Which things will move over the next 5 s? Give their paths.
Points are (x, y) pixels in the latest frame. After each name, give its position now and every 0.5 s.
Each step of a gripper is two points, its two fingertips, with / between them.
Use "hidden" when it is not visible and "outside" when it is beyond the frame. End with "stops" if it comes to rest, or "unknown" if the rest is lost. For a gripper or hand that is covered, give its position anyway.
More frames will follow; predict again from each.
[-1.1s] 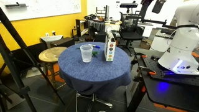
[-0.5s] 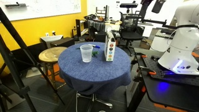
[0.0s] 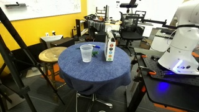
gripper: (131, 5)/outside outside outside (106, 1)/outside (97, 10)/(93, 9) (95, 20)/(91, 20) (97, 27)/(93, 28) (97, 31)/(94, 33) (95, 37)/(92, 39) (94, 41)/(92, 43) (94, 43)/(92, 45)

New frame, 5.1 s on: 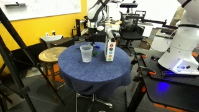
marker with blue cap: (94, 46) (94, 46) (91, 38) (87, 30) (81, 23) (75, 25) (76, 26) (78, 33) (79, 42) (80, 51) (83, 52)
gripper: (94, 44)/(92, 45) (93, 45)/(93, 45) (91, 42)/(91, 42) (86, 30)/(86, 30) (80, 21)/(80, 21) (73, 22)/(72, 23) (77, 24)/(76, 25) (75, 27)/(74, 28) (76, 35)/(75, 36) (78, 38)/(76, 41) (80, 36)/(75, 43)

